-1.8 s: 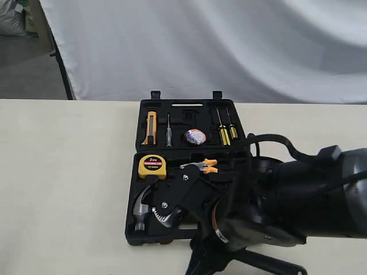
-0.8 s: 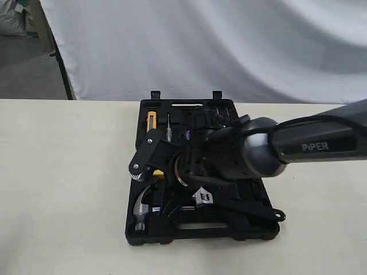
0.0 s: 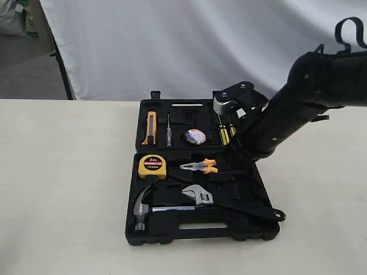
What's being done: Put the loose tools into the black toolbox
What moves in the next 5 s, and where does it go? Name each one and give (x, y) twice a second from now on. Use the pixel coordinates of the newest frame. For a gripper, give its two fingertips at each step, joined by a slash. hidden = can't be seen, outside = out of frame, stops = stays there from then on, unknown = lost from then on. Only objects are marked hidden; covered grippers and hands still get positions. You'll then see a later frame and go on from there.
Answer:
adjustable wrench with black handle: (231, 205) (231, 205) (231, 205) (231, 206) (230, 207) (228, 205) (220, 198) (213, 191) (209, 186) (208, 183) (208, 183)
robot's right gripper: (231, 161)/(231, 161) (213, 174)/(216, 171) (215, 208)/(224, 186) (216, 213)/(221, 189) (217, 209)/(218, 198) (216, 206)/(217, 195) (205, 195)/(205, 193) (201, 191)/(201, 190) (198, 184)/(198, 184) (193, 182)/(193, 182) (186, 185)/(186, 185)

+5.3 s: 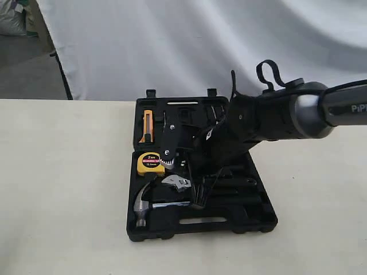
adjustable wrench with black handle: (208, 183) (204, 185) (204, 185) (197, 178) (197, 178) (197, 176) (197, 176) (200, 177) stops
open black toolbox: (197, 168) (196, 170) (196, 170) (192, 166) stops
robot's right gripper: (186, 175)/(186, 175) (173, 179)/(173, 179) (177, 175)/(177, 175) (177, 184)/(177, 184) (183, 168)/(183, 168) (195, 176)/(195, 176) (196, 163)/(196, 163) (201, 190)/(201, 190) (213, 103)/(213, 103) (217, 176)/(217, 176) (224, 172)/(224, 172)

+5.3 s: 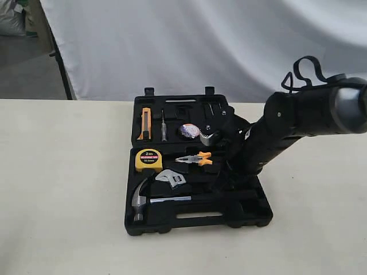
robot's right gripper: (226, 176)/(226, 176) (227, 178)/(227, 178) (226, 177)/(226, 177) (226, 179)/(226, 179) (232, 167)/(232, 167) (242, 161)/(242, 161) (223, 160)/(223, 160) (241, 175)/(241, 175) (280, 200)/(280, 200) (317, 227)/(317, 227) (337, 231)/(337, 231)

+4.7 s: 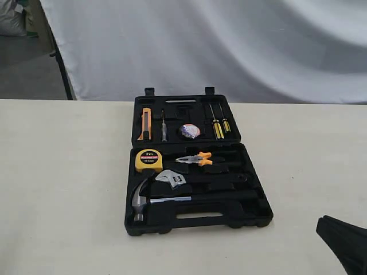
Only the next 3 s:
robot's right gripper: (326, 223)/(326, 223) (338, 232)/(338, 232) outside outside stops

